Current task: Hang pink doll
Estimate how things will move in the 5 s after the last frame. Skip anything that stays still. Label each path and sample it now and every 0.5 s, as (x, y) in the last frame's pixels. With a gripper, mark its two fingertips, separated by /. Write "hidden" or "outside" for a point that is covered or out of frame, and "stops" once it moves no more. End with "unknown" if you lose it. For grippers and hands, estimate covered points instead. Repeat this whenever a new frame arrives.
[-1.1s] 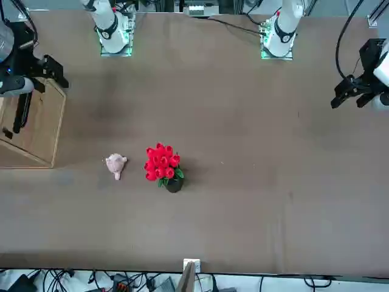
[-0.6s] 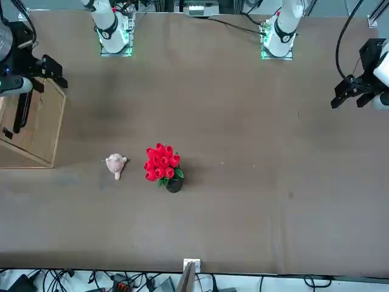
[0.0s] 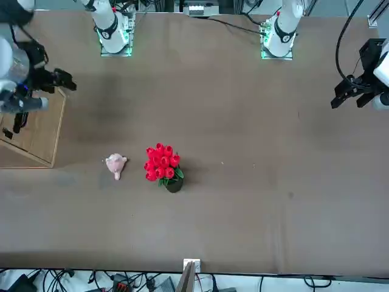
pink plush doll: (116, 165) (116, 165) (116, 165) (116, 165) (116, 165) (116, 165) (115, 165) (114, 165) (101, 163) (63, 153) (43, 145)
left gripper: (75, 89)/(53, 92) (89, 113)/(76, 114) (112, 143)/(105, 148) (122, 155)/(110, 158) (126, 161)/(109, 162) (124, 165)/(110, 165) (122, 166)/(111, 166) (121, 165)/(110, 166) (108, 162)/(98, 164) (69, 150)/(63, 156) (50, 137)/(49, 145)

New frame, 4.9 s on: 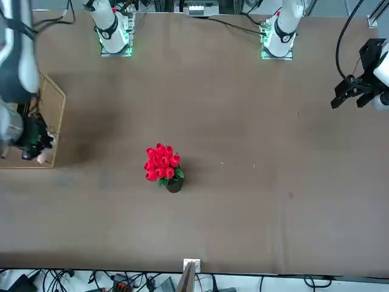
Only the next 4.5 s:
pink plush doll: (44, 147) (38, 142) (35, 141) (33, 141) (32, 142) (34, 144) stops
left gripper: (52, 139)/(50, 147) (45, 133)/(43, 142) (42, 132)/(40, 141) (39, 132)/(37, 141) (38, 132)/(36, 142) (38, 130)/(35, 146) (37, 119)/(37, 142) (46, 113)/(40, 132) (58, 109)/(44, 119) (70, 105)/(47, 106)

